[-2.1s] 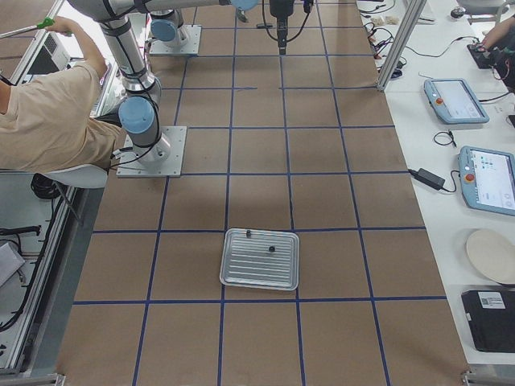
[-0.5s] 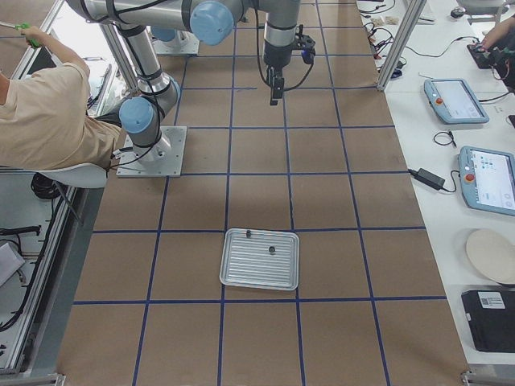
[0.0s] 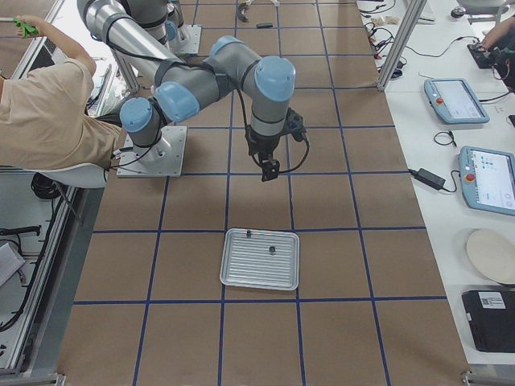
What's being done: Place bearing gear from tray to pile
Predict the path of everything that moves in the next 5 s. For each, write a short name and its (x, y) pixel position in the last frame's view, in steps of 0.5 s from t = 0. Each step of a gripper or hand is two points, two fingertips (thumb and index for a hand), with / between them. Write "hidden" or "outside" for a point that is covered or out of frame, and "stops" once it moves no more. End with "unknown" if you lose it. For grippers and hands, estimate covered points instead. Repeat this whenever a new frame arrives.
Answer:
small black bearing gear: (249, 234) (249, 234) (249, 234) (249, 234) (249, 234) (250, 223) (252, 206) (257, 166) (265, 110) (271, 86) hidden
hand on the left: (23, 20)/(16, 23) (19, 24)/(12, 27) (15, 29)/(9, 31) (18, 35)/(12, 38) (27, 43)/(21, 46) (30, 42)/(25, 46) (29, 34)/(24, 39) (50, 34)/(46, 35) (85, 43)/(82, 39) (82, 48)/(80, 44) (78, 50)/(75, 47)
robot's right gripper: (253, 158)/(266, 182) (254, 208)/(276, 225) (251, 221)/(274, 232) (241, 228)/(264, 237) (242, 231)/(261, 239) (249, 236)/(253, 237) (248, 227)/(251, 229) (251, 159)/(253, 161) (263, 103)/(264, 106) (274, 79)/(274, 81) (274, 72)/(274, 76)

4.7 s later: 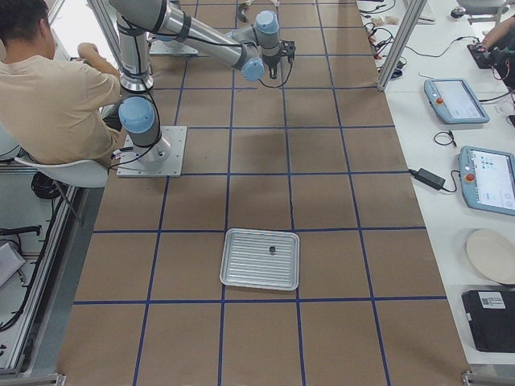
small black bearing gear: (272, 249) (272, 249) (272, 249) (272, 249) (272, 249) (272, 249) (272, 249) hidden hidden hidden (275, 217)
hand on the left: (81, 50)/(79, 46) (76, 50)/(73, 47) (72, 50)/(66, 48) (70, 50)/(65, 49) (72, 50)/(67, 49) (73, 51)/(68, 49) (73, 51)/(68, 50) stops
robot's left gripper: outside outside outside (278, 0)/(280, 11) (276, 47)/(279, 59) (268, 74)/(271, 85) (268, 76)/(272, 88) (272, 76)/(275, 89) (270, 79)/(273, 89) (272, 81)/(273, 85) (278, 59)/(278, 62)
robot's right gripper: (275, 75)/(275, 78) (275, 72)/(274, 78) (274, 80)/(277, 97) (272, 119)/(277, 136) (267, 181)/(276, 202) (274, 231)/(286, 253) (272, 238)/(284, 258) (271, 241)/(282, 258) (268, 245)/(277, 259) (268, 250)/(272, 255) (265, 217)/(268, 223)

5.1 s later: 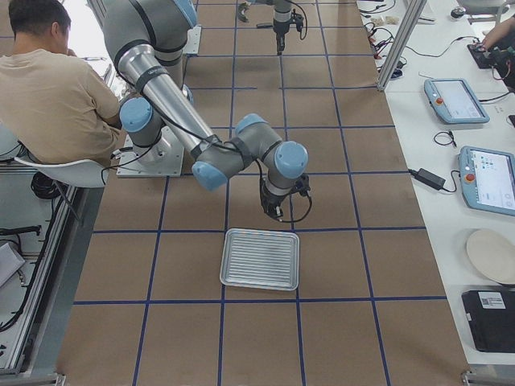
small black bearing gear: (275, 217) (277, 166) (278, 115) (279, 91) (279, 91) (279, 91) hidden hidden hidden hidden hidden
hand on the left: (70, 54)/(66, 52) (77, 56)/(72, 55) (84, 59)/(78, 57) outside outside outside outside outside outside outside outside
robot's left gripper: (278, 54)/(279, 57) (276, 23)/(276, 26) (271, 13)/(270, 15) (272, 15)/(271, 18) (280, 3)/(278, 11) (287, 6)/(286, 15) (284, 34)/(286, 44) (278, 68)/(281, 79) (275, 83)/(278, 94) (276, 88)/(278, 98) (279, 88)/(281, 97)
robot's right gripper: (265, 207)/(267, 214) (272, 143)/(272, 148) (277, 98)/(276, 103) (279, 86)/(278, 90) (282, 82)/(277, 92) (293, 84)/(289, 100) (294, 79)/(293, 96) (297, 59)/(298, 76) (295, 62)/(295, 77) (287, 60)/(287, 75) (289, 60)/(290, 75)

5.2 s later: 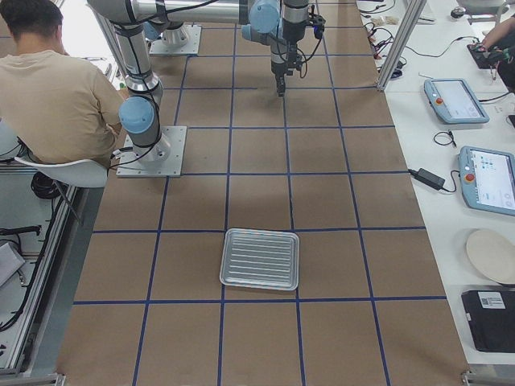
robot's left gripper: (278, 88)/(281, 97) (281, 90)/(281, 93) (288, 66)/(289, 69) (285, 34)/(285, 36) (279, 13)/(279, 15) (275, 8)/(274, 11) (273, 10)/(272, 13) (272, 11)/(270, 15) (275, 7)/(273, 14) (286, 0)/(285, 9) outside/(277, 3)

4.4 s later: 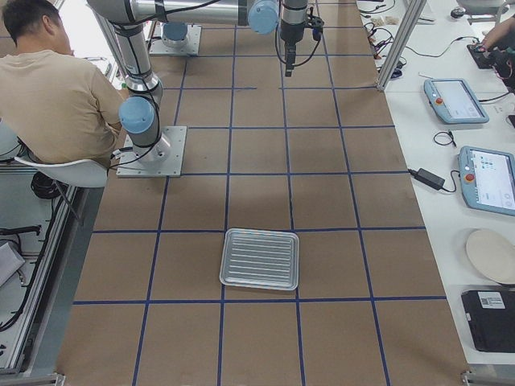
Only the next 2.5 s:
robot's left gripper: (285, 2)/(283, 10) outside/(279, 7) outside outside stops

